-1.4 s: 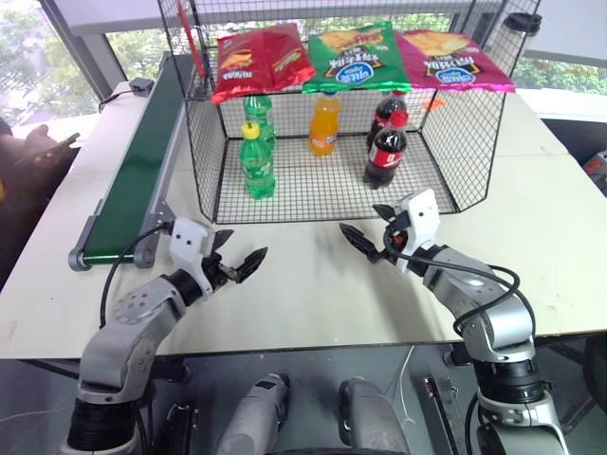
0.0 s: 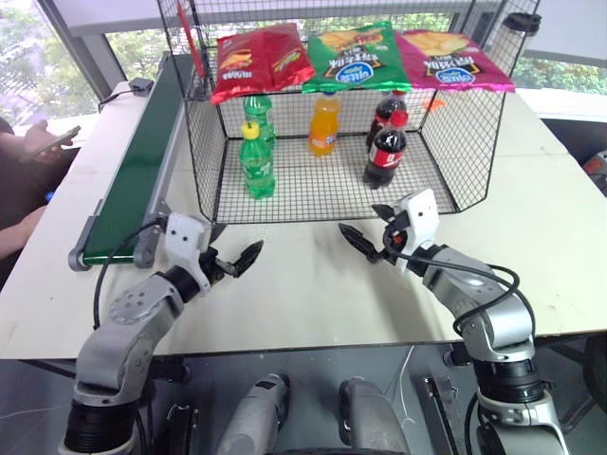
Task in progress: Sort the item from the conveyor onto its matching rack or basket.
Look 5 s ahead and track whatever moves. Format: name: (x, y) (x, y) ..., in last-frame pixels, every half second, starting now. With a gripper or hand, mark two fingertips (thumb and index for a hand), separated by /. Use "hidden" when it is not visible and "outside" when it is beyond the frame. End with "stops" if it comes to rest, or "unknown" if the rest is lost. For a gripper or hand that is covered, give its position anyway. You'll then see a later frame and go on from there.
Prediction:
orange soda bottle with blue cap: (53, 220) (110, 81) (150, 59) (147, 81) (133, 107) (113, 140) (92, 180) (119, 181) (177, 164) (233, 183) (289, 211)
left gripper: (228, 225)/(264, 241) (145, 205)/(182, 215) (84, 222)/(129, 223) (70, 227)/(117, 226) (72, 227)/(120, 226) (89, 220)/(133, 222) (97, 210)/(143, 208) (135, 203)/(176, 203) (190, 193)/(229, 199) (247, 210)/(274, 224) (304, 234)/(317, 256)
right gripper: (339, 223)/(372, 206) (311, 233)/(336, 201) (294, 244)/(315, 204) (290, 249)/(310, 209) (290, 249)/(310, 209) (289, 248)/(310, 208) (290, 245)/(312, 206) (290, 240)/(312, 201) (289, 232)/(312, 194) (284, 229)/(309, 190) (277, 228)/(306, 186)
hand on the right: (46, 206)/(52, 212) (102, 55)/(115, 63) (143, 30)/(156, 29) outside outside outside outside outside outside outside outside

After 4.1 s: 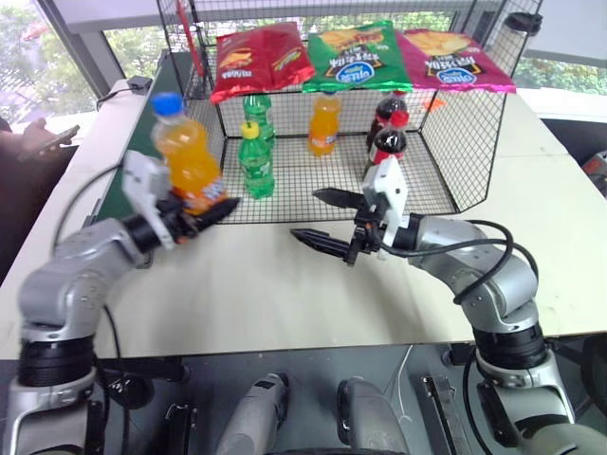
orange soda bottle with blue cap: (189, 160) (245, 189) (301, 217) (299, 217) (300, 218) (299, 214) (305, 191) (313, 174) (318, 168) (320, 170) (322, 164)
left gripper: (201, 191)/(240, 198) (258, 215)/(283, 230) (315, 239)/(325, 263) (312, 238)/(324, 263) (309, 230)/(324, 262) (283, 214)/(309, 250) (228, 167)/(264, 195) (228, 177)/(264, 203) (228, 178)/(264, 206) stops
right gripper: (289, 230)/(312, 192) (283, 229)/(309, 189) (276, 227)/(305, 186) (279, 221)/(306, 191) (281, 220)/(307, 191) (283, 218)/(309, 191) (296, 195)/(322, 175) (302, 176)/(331, 160) (307, 170)/(335, 155) (309, 173)/(337, 155) (306, 173)/(342, 150)

